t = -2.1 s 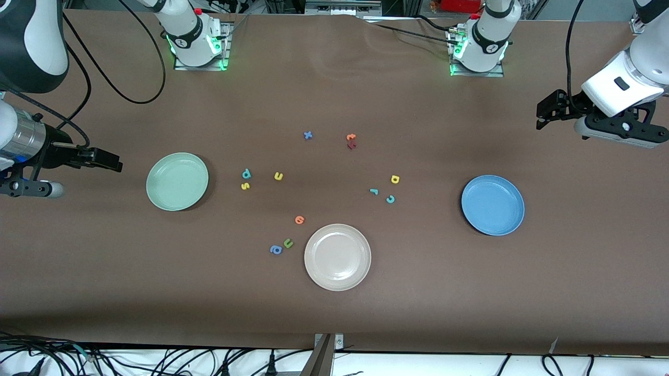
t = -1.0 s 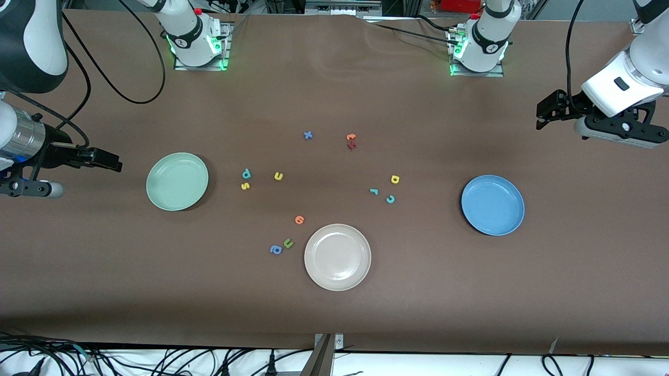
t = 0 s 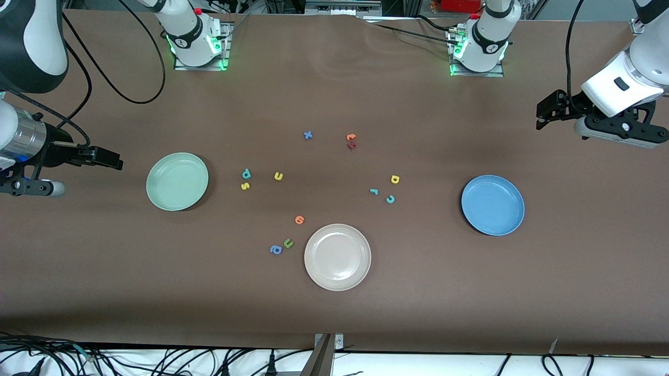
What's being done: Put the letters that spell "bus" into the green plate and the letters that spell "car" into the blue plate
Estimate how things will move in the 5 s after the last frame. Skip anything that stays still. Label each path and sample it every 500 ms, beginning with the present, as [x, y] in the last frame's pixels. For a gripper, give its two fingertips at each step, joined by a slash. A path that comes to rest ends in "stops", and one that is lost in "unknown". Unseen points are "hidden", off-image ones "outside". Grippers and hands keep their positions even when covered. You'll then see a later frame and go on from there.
robot's left gripper: [539, 125]/[580, 134] [539, 125]/[580, 134] [539, 125]/[580, 134] [537, 126]/[578, 135] [537, 126]/[578, 135] [537, 126]/[578, 135] [530, 126]/[569, 135] [474, 149]/[508, 162] [415, 176]/[443, 189] [396, 176]/[419, 188] [392, 177]/[410, 184]
robot's right gripper: [83, 163]/[120, 166] [84, 163]/[120, 166] [84, 163]/[121, 166] [84, 163]/[121, 166] [84, 163]/[121, 165] [85, 163]/[122, 165] [97, 160]/[134, 162] [157, 163]/[193, 164] [198, 180]/[229, 180] [222, 182]/[248, 181] [235, 189]/[255, 188]

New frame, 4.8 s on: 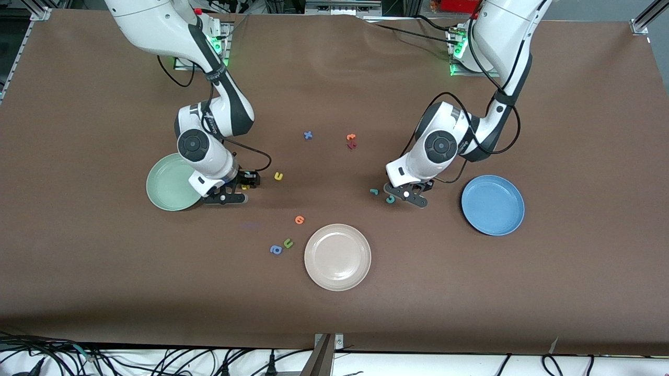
yellow letter s: [246, 186] hidden hidden hidden hidden hidden hidden [165, 184] stops
robot's left gripper: [393, 177]/[412, 186] [388, 174]/[404, 181] [390, 175]/[400, 179] [391, 176]/[398, 179] [429, 186]/[437, 190] [472, 198]/[484, 203] [441, 188]/[466, 202] [398, 184]/[418, 193] [382, 187]/[397, 194] [380, 190]/[394, 197] [384, 194]/[392, 198]
robot's right gripper: [234, 186]/[254, 186] [237, 190]/[254, 189] [238, 189]/[251, 188] [241, 188]/[248, 187] [197, 184]/[206, 184] [161, 182]/[169, 181] [155, 186]/[172, 184] [171, 178]/[198, 178] [225, 164]/[250, 172] [234, 165]/[252, 174] [242, 169]/[257, 176]

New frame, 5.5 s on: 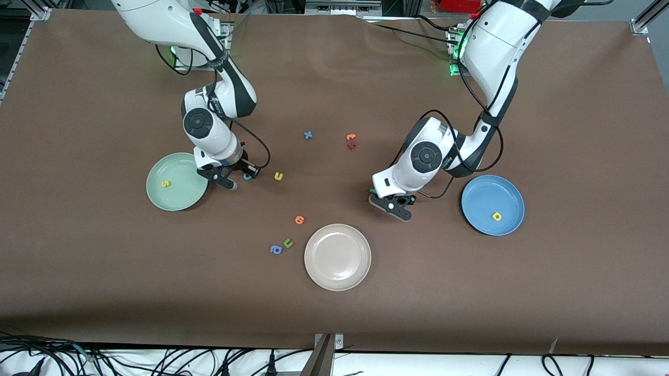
teal letter b: [247, 173] [247, 173] hidden hidden hidden hidden hidden hidden [190, 174] stops
robot's left gripper: [386, 196]/[390, 199] [410, 196]/[415, 199] [485, 206]/[491, 211] [460, 194]/[482, 211] [407, 181]/[432, 194] [373, 180]/[390, 184] [366, 186]/[380, 188] [369, 186]/[377, 188] [372, 190]/[380, 191] [411, 195]/[419, 197] [468, 202]/[476, 206]
robot's right gripper: [246, 171]/[255, 176] [243, 172]/[255, 177] [244, 174]/[251, 178] [243, 177]/[250, 180] [200, 177]/[209, 180] [178, 175]/[186, 177] [172, 176]/[195, 180] [222, 169]/[249, 176] [264, 171]/[289, 179] [269, 175]/[289, 182] [271, 176]/[286, 181]

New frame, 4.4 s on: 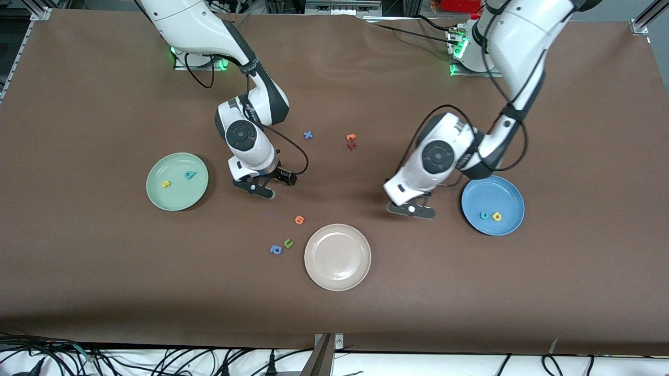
robot's left gripper: [396, 192]/[404, 194] [460, 202]/[468, 205] [473, 199]/[487, 206] [457, 188]/[483, 203] [490, 157]/[526, 170] [521, 146]/[562, 154] [527, 131]/[568, 138] [525, 127]/[566, 135] [527, 122]/[567, 129] [530, 117]/[571, 124] [528, 116]/[570, 124]
robot's right gripper: [268, 174]/[290, 182] [271, 175]/[287, 181] [275, 177]/[282, 180] [261, 178]/[268, 181] [184, 177]/[192, 178] [164, 176]/[173, 176] [147, 180]/[176, 181] [95, 167]/[132, 169] [65, 153]/[105, 156] [59, 152]/[96, 153] [39, 134]/[78, 136]

